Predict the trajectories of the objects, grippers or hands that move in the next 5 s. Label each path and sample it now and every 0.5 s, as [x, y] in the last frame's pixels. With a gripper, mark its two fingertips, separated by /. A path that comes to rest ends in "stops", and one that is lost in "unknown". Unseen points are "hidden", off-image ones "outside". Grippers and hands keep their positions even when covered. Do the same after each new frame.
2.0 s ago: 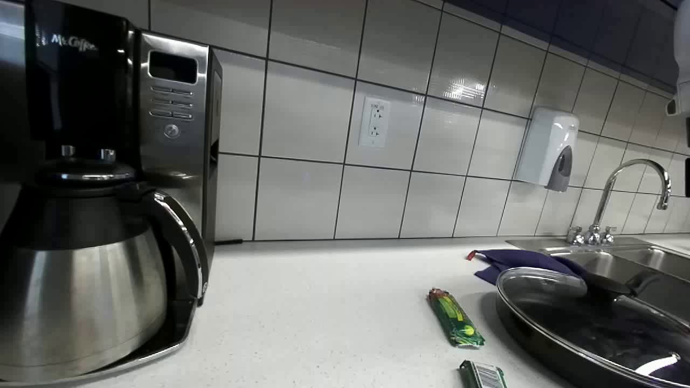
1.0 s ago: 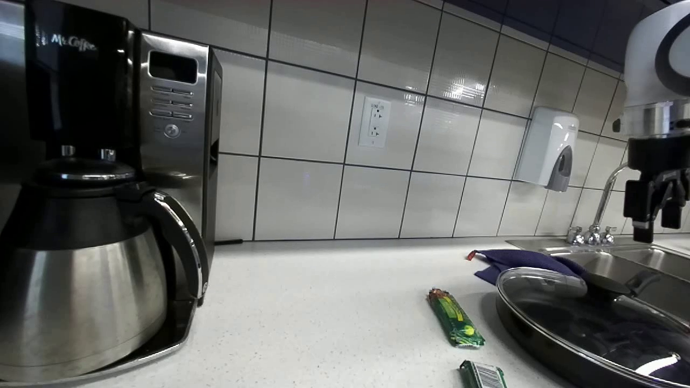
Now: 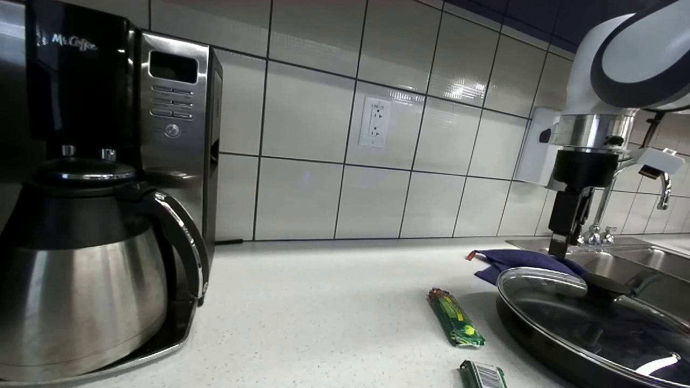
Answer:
glass lid with black knob: [606, 324] [606, 324] [606, 324] [606, 324] [606, 324] [606, 324] [606, 324] [606, 324] [601, 318] [571, 304] [536, 288]
gripper: [567, 243]/[558, 256] [582, 262]/[576, 276] [603, 280]/[598, 295] [615, 284]/[608, 299] [614, 285]/[606, 300] [608, 283]/[600, 298] [599, 285]/[593, 298] [598, 287]/[593, 298] [596, 281]/[592, 292] [570, 258]/[566, 269] [541, 243]/[538, 254]

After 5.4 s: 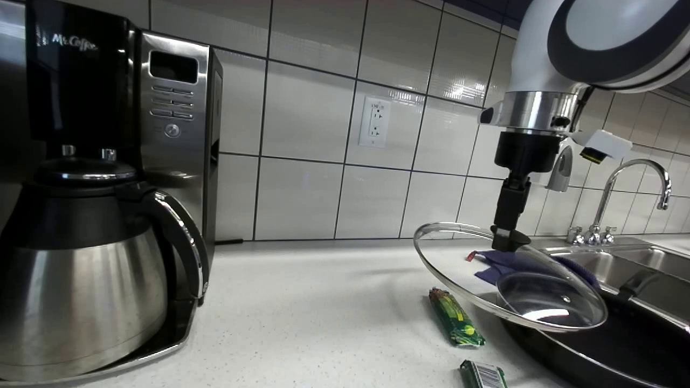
glass lid with black knob: [509, 276] [462, 288] [416, 301] [373, 313] [348, 329] [337, 335] [331, 338] stops
gripper: [503, 237]/[500, 249] [455, 246]/[451, 259] [407, 253]/[402, 268] [377, 267]/[371, 284] [354, 281]/[349, 301] [337, 287]/[333, 310] [334, 280]/[330, 307] [336, 255]/[330, 283] [350, 251]/[342, 277] [350, 252]/[342, 277] [354, 248]/[341, 272]

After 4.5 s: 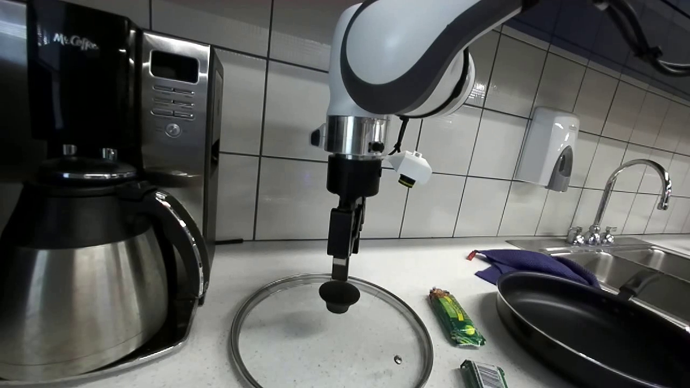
gripper: [350, 252]/[342, 277] [355, 248]/[341, 272] [379, 246]/[353, 265] [429, 251]/[396, 264] [460, 274]/[423, 284] [483, 292]/[445, 300] [495, 294]/[457, 300] [487, 294]/[449, 298] [473, 296]/[435, 300] [470, 305]/[432, 310] [470, 310]/[435, 315]

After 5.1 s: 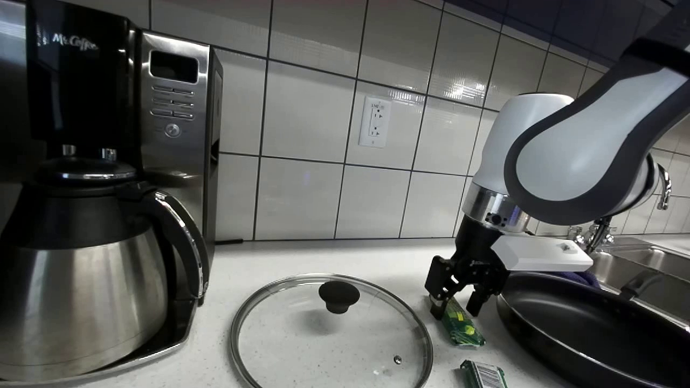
green and yellow snack bar: [455, 318] [460, 317] [469, 305] [478, 291] [487, 278] [551, 303] [554, 325] [553, 333] stops
gripper: [469, 311]/[436, 315] [464, 314]/[449, 316] [454, 302]/[441, 305] [450, 271]/[438, 274] [490, 274]/[476, 277] [553, 299]/[536, 301] [580, 314]/[561, 316] [589, 300]/[547, 304] [558, 296]/[512, 302] [544, 298]/[498, 304] [544, 298]/[498, 304]

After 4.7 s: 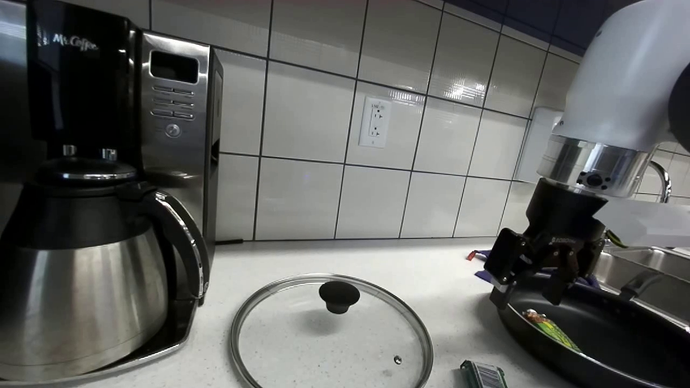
green snack bar with white barcode label: [488, 385] [488, 385] [488, 385] [488, 385] [488, 385] [488, 385] [488, 385] [488, 385] [491, 385] [496, 386] [509, 370]
gripper: [544, 298]/[498, 304] [544, 298]/[498, 304] [543, 301]/[496, 306] [514, 314]/[459, 309] [500, 360]/[438, 349] [510, 366]/[448, 355] [521, 382]/[457, 370] outside/[461, 383] outside outside [501, 371]/[476, 368]

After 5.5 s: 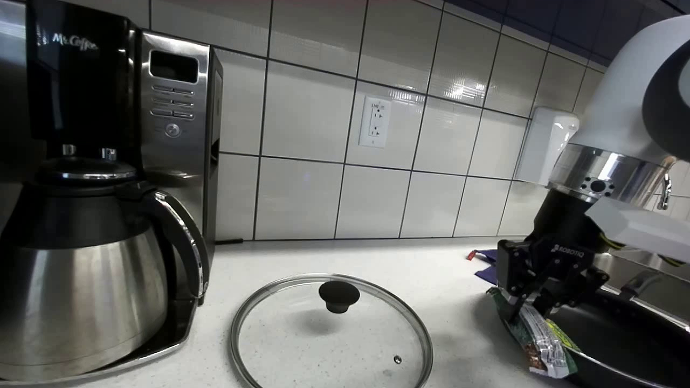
green snack bar with white barcode label: [533, 332] [596, 323] [652, 317] [650, 324] [624, 322] [601, 322] [591, 332] [585, 338] stops
gripper: [528, 321]/[506, 316] [598, 300]/[579, 297] [646, 310]/[631, 309] [649, 322]/[634, 320] [619, 315]/[604, 313] [591, 315]/[577, 313] [588, 314]/[566, 312] [604, 289]/[574, 286] [673, 291]/[639, 291] outside outside

